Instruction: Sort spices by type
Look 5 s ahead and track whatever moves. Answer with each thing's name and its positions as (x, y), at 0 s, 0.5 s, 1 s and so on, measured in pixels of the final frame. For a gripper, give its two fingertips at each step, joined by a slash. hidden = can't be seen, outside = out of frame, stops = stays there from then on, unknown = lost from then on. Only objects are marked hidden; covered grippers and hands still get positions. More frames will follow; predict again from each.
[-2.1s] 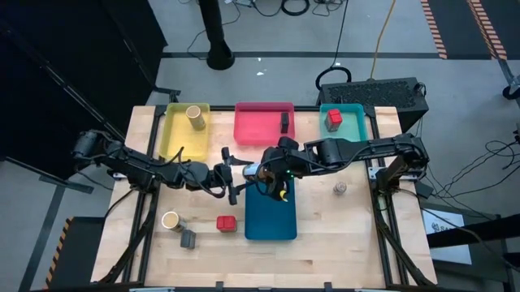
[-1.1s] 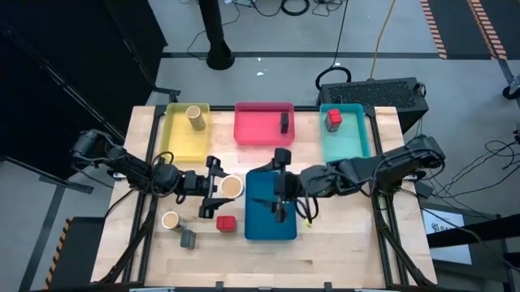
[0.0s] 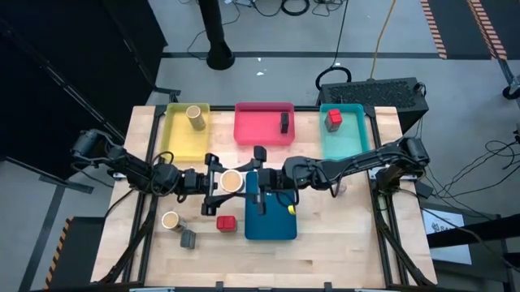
cylindrical spice canister with tan lid: (232, 181) (245, 174) (259, 174) (259, 174) (259, 174) (259, 174) (258, 172) (237, 151) (205, 134) (192, 132) (192, 133)
robot's left gripper: (236, 173)/(236, 195) (239, 167)/(242, 188) (244, 164)/(250, 185) (249, 158)/(254, 182) (259, 159)/(264, 183) (265, 163)/(269, 186) (264, 162)/(268, 180) (245, 144)/(253, 159) (192, 121)/(205, 127) (190, 122)/(203, 126) (184, 124)/(197, 126)
robot's right gripper: (230, 190)/(230, 172) (245, 181)/(246, 164) (260, 179)/(262, 163) (260, 178)/(262, 163) (260, 178)/(263, 163) (260, 179)/(263, 163) (260, 180)/(263, 163) (270, 173)/(276, 153) (282, 156)/(289, 138) (284, 149)/(292, 131) (282, 150)/(290, 133)

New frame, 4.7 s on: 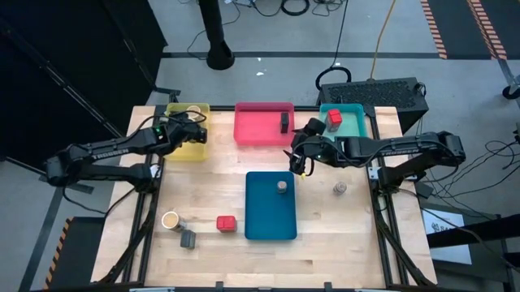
robot's left gripper: (185, 122)/(199, 125) (184, 126)/(197, 127) (187, 124)/(200, 126) (187, 124)/(200, 126) (185, 119)/(199, 122) (204, 134)/(215, 142) (216, 163)/(220, 180) (214, 182)/(215, 200) (195, 213)/(195, 230) (189, 221)/(189, 238) (173, 237)/(187, 245)
robot's right gripper: (284, 149)/(292, 131) (282, 150)/(290, 133) (281, 150)/(289, 132) (281, 150)/(288, 132) (281, 150)/(288, 132) (280, 149)/(288, 132) (278, 158)/(286, 141) (264, 174)/(270, 154) (266, 180)/(270, 159) (267, 180)/(271, 160) (273, 175)/(276, 155)

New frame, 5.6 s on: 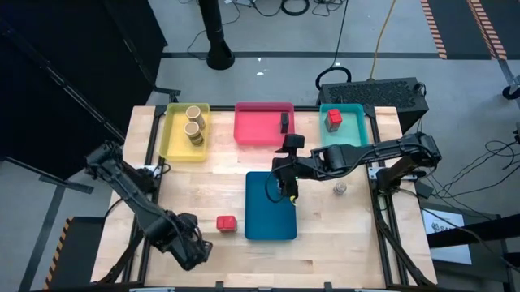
black rectangular spice tin: hidden hidden hidden hidden hidden hidden hidden hidden (253, 116) (246, 125) (245, 128)
robot's left gripper: (179, 249)/(196, 255) (173, 239)/(191, 244) (177, 240)/(194, 244) (179, 236)/(193, 240) (185, 242)/(192, 244) (207, 211)/(213, 216) (230, 140)/(233, 148) (238, 115)/(237, 122) (248, 111)/(247, 118) (242, 118)/(242, 124) (243, 122)/(243, 128)
robot's right gripper: (274, 172)/(276, 152) (274, 172)/(276, 152) (274, 174)/(276, 154) (274, 174)/(276, 154) (274, 174)/(276, 154) (292, 173)/(293, 154) (309, 187)/(310, 168) (311, 184)/(313, 166) (310, 183)/(313, 165) (309, 178)/(313, 160) (310, 178)/(313, 160)

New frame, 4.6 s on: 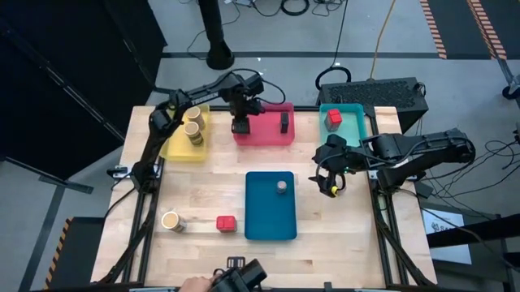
robot's left gripper: (241, 120)/(241, 126) (245, 124)/(244, 129) (246, 125)/(246, 130) (248, 122)/(247, 131) (249, 108)/(249, 118) (246, 158)/(244, 169) (232, 182)/(232, 194) (226, 179)/(228, 191) (224, 182)/(226, 193) (223, 177)/(226, 188) (223, 177)/(226, 188)
robot's right gripper: (309, 178)/(313, 160) (310, 178)/(313, 160) (310, 178)/(313, 160) (310, 178)/(313, 160) (310, 171)/(316, 154) (314, 183)/(325, 170) (336, 194)/(349, 183) (333, 180)/(348, 171) (337, 186)/(351, 180) (334, 187)/(349, 182) (336, 189)/(346, 186)

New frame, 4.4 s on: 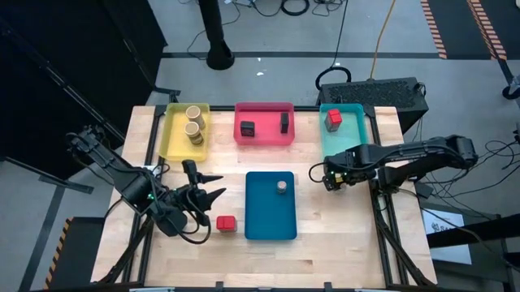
robot's right gripper: (335, 186)/(349, 182) (334, 189)/(346, 185) (336, 188)/(343, 185) (300, 175)/(306, 170) (281, 194)/(284, 187) (282, 198)/(285, 191) (283, 201)/(286, 194) (283, 206)/(286, 199) (281, 205)/(284, 198) (283, 210)/(286, 202) (282, 211)/(286, 200)

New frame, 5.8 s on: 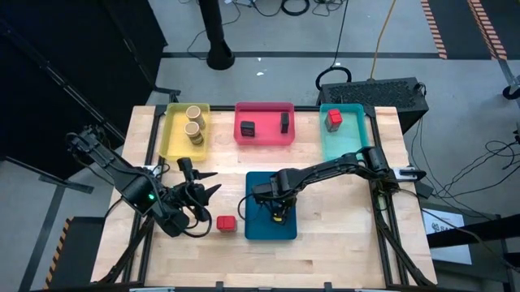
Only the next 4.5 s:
square spice jar with red lid: (227, 224) (227, 224) (227, 224) (227, 224) (227, 224) (227, 224) (227, 224) (230, 218) (235, 208) (240, 199)
robot's left gripper: (218, 173)/(221, 184) (218, 176)/(221, 188) (219, 192)/(221, 204) (226, 207)/(228, 222) (227, 208)/(228, 227) (227, 210)/(227, 228) (229, 213)/(228, 232) (230, 217)/(230, 230) (233, 213)/(231, 226) (243, 192)/(242, 205)
robot's right gripper: (285, 211)/(290, 198) (285, 198)/(289, 184) (297, 190)/(301, 175) (294, 196)/(297, 180) (294, 196)/(297, 180) (293, 194)/(297, 178) (293, 192)/(297, 177) (292, 189)/(297, 174) (291, 189)/(296, 174) (282, 192)/(286, 176)

